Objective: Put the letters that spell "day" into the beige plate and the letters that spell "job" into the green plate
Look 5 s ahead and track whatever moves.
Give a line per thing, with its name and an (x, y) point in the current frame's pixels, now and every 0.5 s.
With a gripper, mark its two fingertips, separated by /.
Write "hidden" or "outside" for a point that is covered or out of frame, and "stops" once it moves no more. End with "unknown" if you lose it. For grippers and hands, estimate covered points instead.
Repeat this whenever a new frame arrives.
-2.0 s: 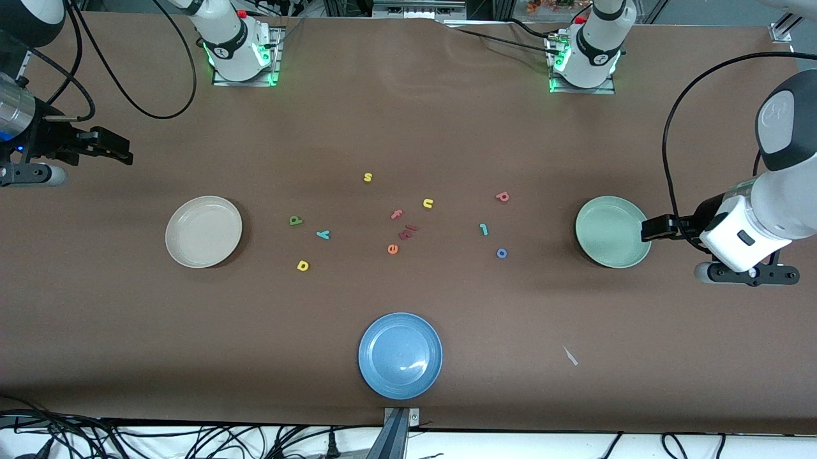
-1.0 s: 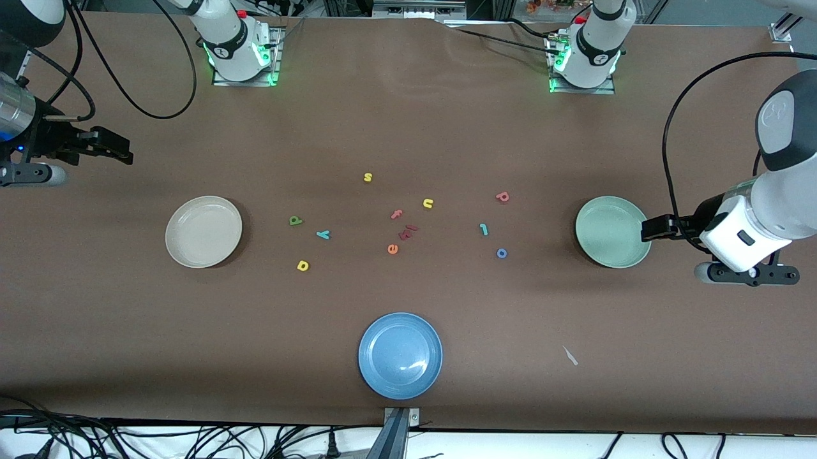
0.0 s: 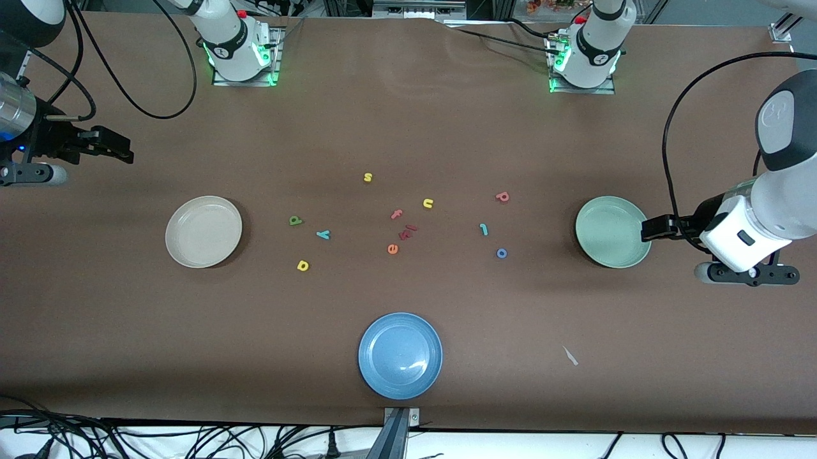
robot's left gripper: (645, 236)/(692, 238) (644, 235)/(692, 237) (647, 233)/(695, 235) (648, 234)/(696, 236) (647, 234)/(695, 236) (644, 234)/(692, 235) (643, 234)/(691, 235) (643, 234)/(691, 235) (638, 233)/(686, 234) (586, 224)/(632, 226) (501, 246)/(538, 236)
robot's right gripper: (81, 160)/(130, 159) (81, 159)/(130, 159) (83, 159)/(132, 158) (104, 159)/(153, 156) (138, 159)/(187, 151) (170, 157)/(216, 151) (208, 170)/(252, 166) (229, 188)/(271, 187) (252, 211)/(290, 212) (267, 233)/(303, 235) (276, 252)/(310, 254)

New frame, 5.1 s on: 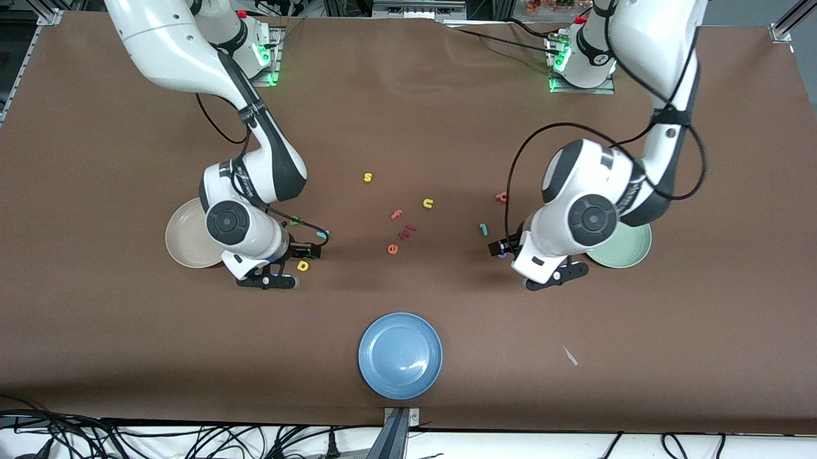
yellow letter d: (303, 265) (303, 265) (303, 265) (303, 267) (303, 268) (289, 263) (242, 238) (213, 223) (229, 234) hidden (231, 236)
teal letter j: (484, 229) (484, 229) hidden hidden hidden hidden hidden hidden (611, 235) stops
robot's left gripper: (497, 247)/(533, 236) (474, 240)/(501, 230) (471, 231)/(491, 224) (479, 224)/(483, 223) (521, 210)/(526, 209) (618, 211)/(622, 211) (613, 230)/(621, 230) (569, 229)/(603, 225) (500, 212)/(529, 205) (487, 192)/(509, 187) (493, 196)/(510, 192)
robot's right gripper: (277, 254)/(311, 256) (284, 262)/(317, 264) (289, 263)/(315, 264) (295, 263)/(311, 264) (298, 264)/(308, 265) (284, 260)/(295, 261) (234, 232)/(245, 231) (206, 221)/(217, 220) (195, 226)/(223, 223) (241, 221)/(277, 215) (275, 227)/(307, 210)

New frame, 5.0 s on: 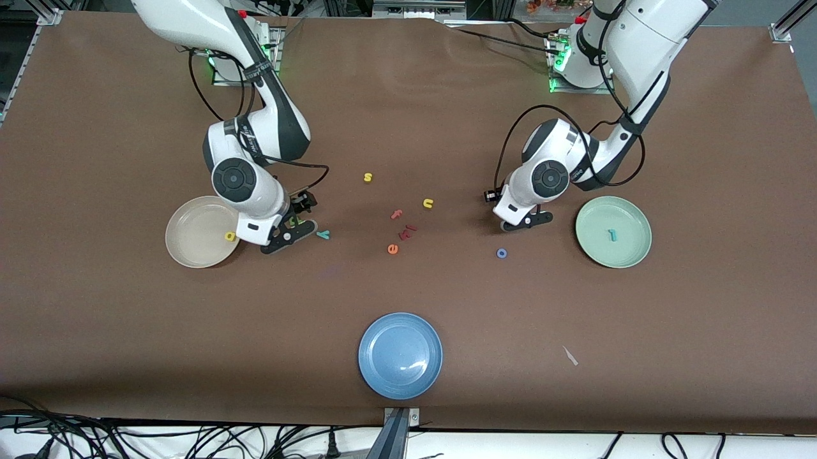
robot's left gripper: (493, 196)/(510, 192) (494, 196)/(506, 194) (522, 203)/(535, 201) (608, 222)/(621, 220) (594, 232)/(613, 230) (553, 233)/(588, 225) (490, 252)/(519, 238) (489, 258)/(512, 247) (493, 255)/(505, 249) (507, 248)/(515, 245) (593, 220)/(603, 219)
robot's right gripper: (275, 226)/(306, 210) (298, 241)/(324, 217) (305, 249)/(322, 220) (309, 247)/(323, 221) (314, 242)/(323, 224) (314, 242)/(323, 224) (318, 239)/(324, 227) (319, 236)/(322, 230) (319, 237)/(321, 232) (282, 246)/(285, 241) (221, 235)/(225, 232)

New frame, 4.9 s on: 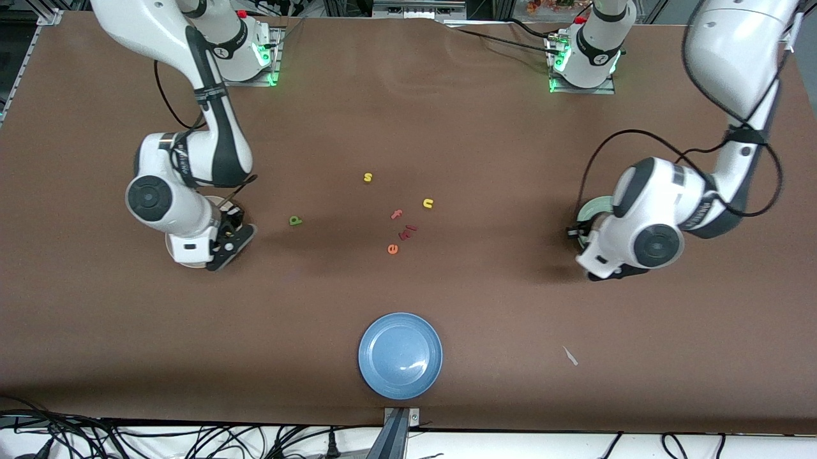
robot's left gripper: (579, 224)/(589, 222) (608, 211)/(618, 209) (606, 228)/(637, 224) (644, 260)/(688, 254) (655, 257)/(704, 258) (676, 260)/(728, 263) (678, 261)/(730, 263) (667, 260)/(719, 263) (644, 257)/(696, 261) (657, 259)/(709, 266) (657, 258)/(709, 266)
robot's right gripper: (231, 237)/(235, 234) (201, 229)/(209, 224) (206, 239)/(233, 217) (247, 239)/(270, 212) (267, 247)/(283, 218) (283, 240)/(293, 210) (284, 235)/(291, 207) (288, 232)/(294, 207) (291, 230)/(296, 211) (292, 228)/(295, 216) (293, 227)/(295, 218)

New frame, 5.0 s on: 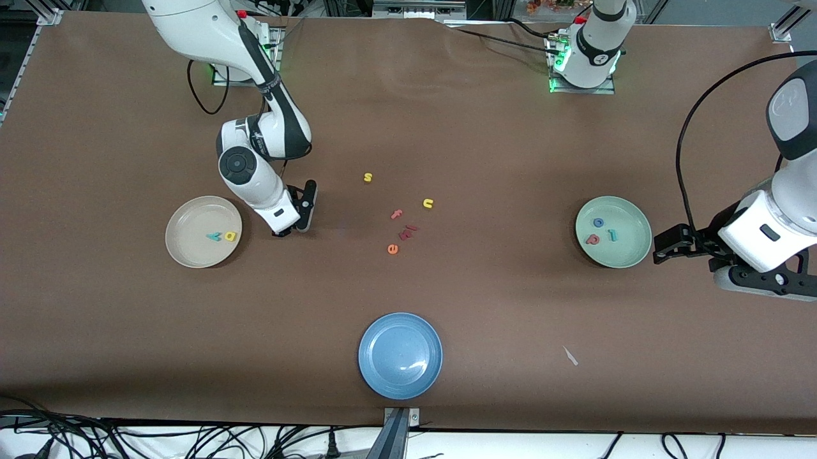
robot's right gripper: (293, 227)/(295, 218) (290, 227)/(292, 218) (248, 230)/(253, 221) (202, 230)/(211, 222) (191, 233)/(214, 221) (201, 230)/(236, 215) (206, 212)/(244, 200) (199, 192)/(241, 179) (122, 168)/(170, 160) (97, 148)/(146, 142) (97, 148)/(146, 141)

